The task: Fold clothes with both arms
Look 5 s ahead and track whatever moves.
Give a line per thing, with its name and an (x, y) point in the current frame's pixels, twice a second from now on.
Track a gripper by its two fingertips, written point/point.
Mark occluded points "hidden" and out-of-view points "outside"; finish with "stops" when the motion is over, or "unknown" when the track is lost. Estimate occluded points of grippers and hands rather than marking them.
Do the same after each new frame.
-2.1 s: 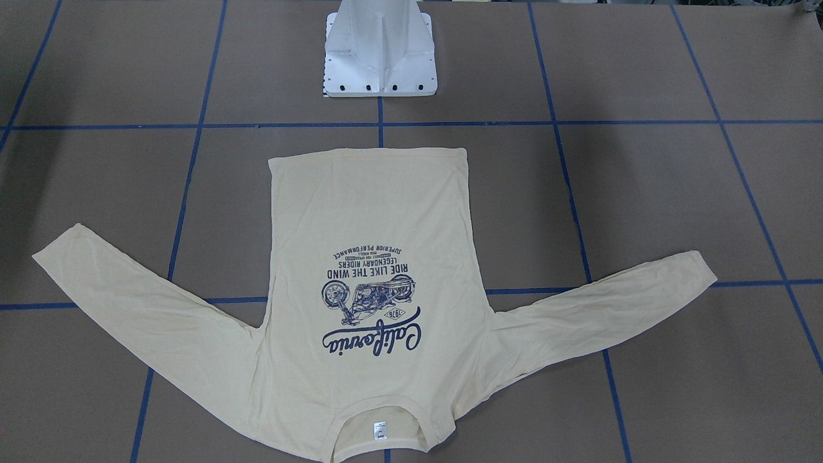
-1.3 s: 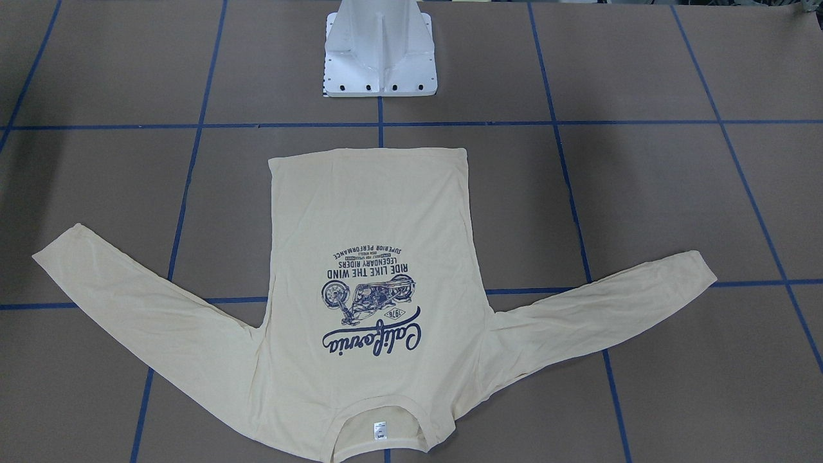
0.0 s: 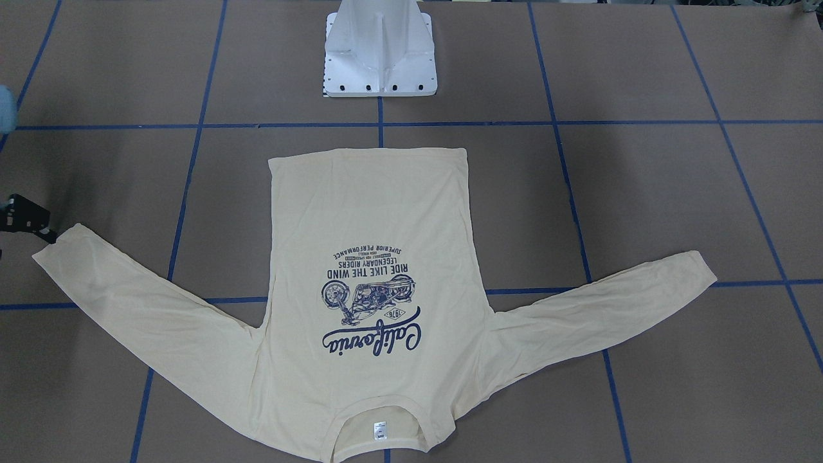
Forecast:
cream long-sleeve printed shirt: (366, 313) (366, 313) (366, 313) (366, 313) (366, 313) (366, 313) (366, 313) (367, 313) (370, 314) (377, 314) (389, 311)
robot's right gripper: (53, 241)/(3, 257) (86, 250)/(37, 262) (80, 250)/(32, 259) (79, 249)/(32, 258) (76, 246)/(29, 254) (73, 247)/(34, 254) (68, 250)/(50, 254) (70, 249)/(68, 249) (105, 253)/(104, 253) (176, 279)/(175, 279) (253, 296)/(251, 296)

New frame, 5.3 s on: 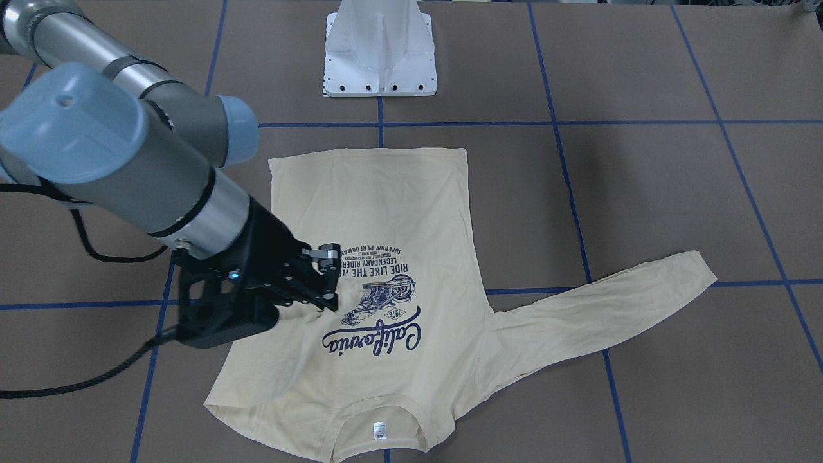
robot's left gripper: outside outside outside outside outside outside outside/(782, 236) (760, 260)/(716, 262) (721, 265)/(680, 266) (710, 268)/(682, 269) (698, 269)/(687, 270)
robot's right gripper: (329, 304)/(327, 305) (420, 303)/(418, 304) (436, 294)/(434, 295) (446, 317)/(444, 317) (496, 320)/(469, 328) (524, 311)/(465, 323) (444, 304)/(384, 311) (278, 264)/(220, 273) (238, 250)/(179, 258) stops

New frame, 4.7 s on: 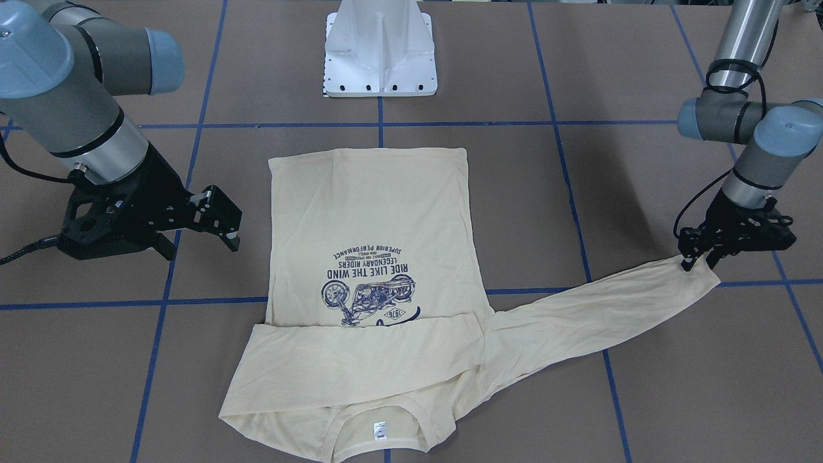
cream long-sleeve printed shirt: (396, 310) (396, 310) (396, 310) (391, 310) (385, 310) (375, 309) (370, 308) stops
robot's left gripper: (704, 269)/(685, 269) (689, 268)/(687, 268) (685, 263)/(683, 263) (675, 287)/(673, 287) (601, 280)/(599, 280) (458, 305)/(455, 305) (364, 318)/(361, 318) (330, 309)/(327, 309) (313, 322)/(311, 322) (291, 303)/(289, 303) (295, 306)/(293, 305)
robot's right gripper: (236, 247)/(177, 256) (235, 247)/(176, 256) (185, 250)/(126, 256) (108, 243)/(47, 244) (91, 238)/(32, 236) stops

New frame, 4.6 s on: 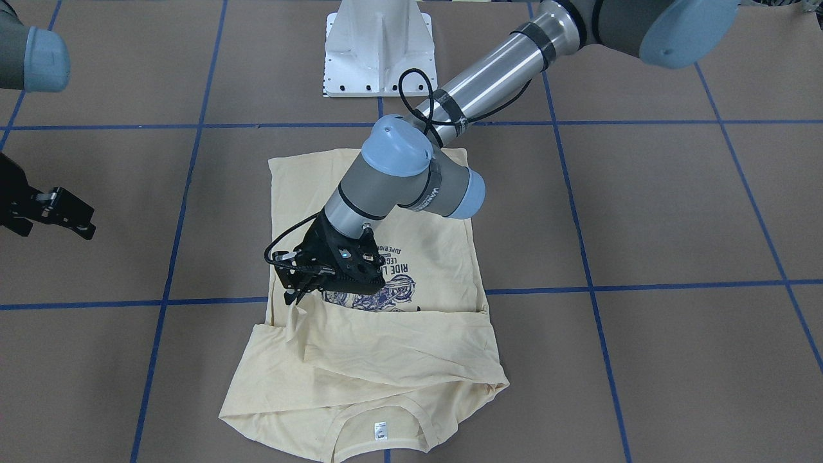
robot's left gripper: (290, 302)/(288, 301) (296, 307)/(294, 307) (307, 316)/(305, 316) (306, 313)/(276, 310) (299, 308)/(262, 303) (341, 305)/(304, 300) (461, 269)/(425, 263) (553, 200)/(511, 187) (527, 178)/(488, 167) (505, 168)/(467, 156) (493, 162)/(455, 149)
robot's right gripper: (91, 234)/(33, 232) (93, 237)/(35, 234) (96, 238)/(38, 235) (96, 238)/(37, 235) (97, 238)/(38, 235) (116, 233)/(59, 231) (181, 194)/(129, 195) (257, 160)/(215, 165) (283, 155)/(244, 159) (293, 161)/(254, 163) (298, 172)/(260, 173)

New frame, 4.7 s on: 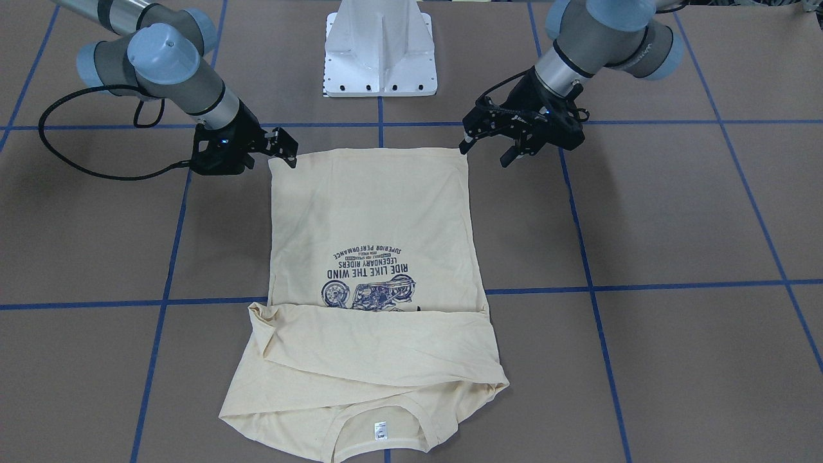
robot's left gripper: (499, 165)/(461, 152) (491, 162)/(452, 148) (490, 163)/(451, 149) (490, 163)/(452, 149) (490, 164)/(452, 149) (490, 163)/(452, 149) (490, 163)/(451, 149) (490, 163)/(452, 149) (476, 150)/(439, 142) (474, 147)/(437, 147) (466, 157)/(433, 158)
robot's right gripper: (294, 166)/(256, 167) (301, 173)/(263, 173) (302, 171)/(268, 171) (294, 171)/(278, 171) (289, 171)/(277, 171) (288, 171)/(273, 171) (286, 171)/(274, 171) (283, 166)/(283, 166) stops

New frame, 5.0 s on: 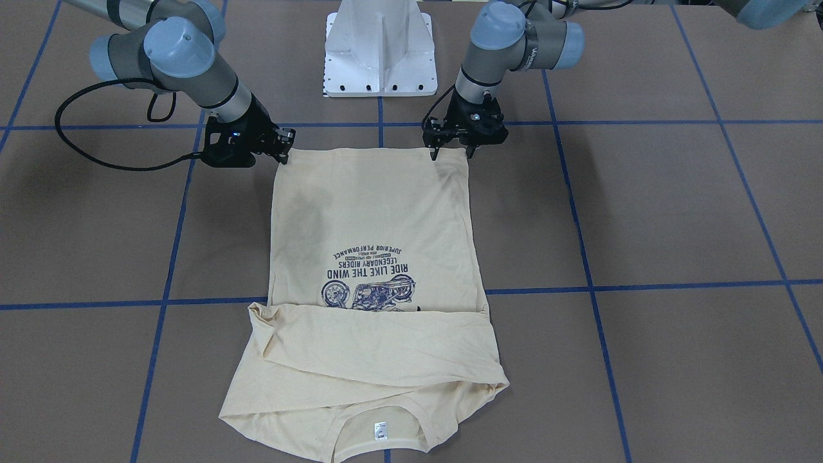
cream long-sleeve printed shirt: (368, 307) (368, 307) (368, 307) (368, 307) (368, 307) (368, 305) (361, 290) (355, 270) (349, 251) (345, 246) (344, 259)
robot's left gripper: (466, 157)/(433, 159) (470, 159)/(437, 161) (474, 158)/(442, 161) (469, 158)/(443, 161) (458, 159)/(453, 160) (453, 149)/(453, 149) (452, 137)/(451, 137) (440, 96)/(439, 96) (435, 86)/(434, 86) (463, 117)/(462, 117) (466, 166)/(465, 166)
robot's right gripper: (286, 161)/(285, 161) (284, 163)/(284, 163) (284, 163)/(284, 163) (284, 163)/(284, 163) (284, 163)/(284, 163) (281, 158)/(281, 158) (262, 139)/(262, 139) (262, 92)/(262, 92) (262, 105)/(262, 105) (233, 155)/(232, 155) (212, 189)/(212, 189)

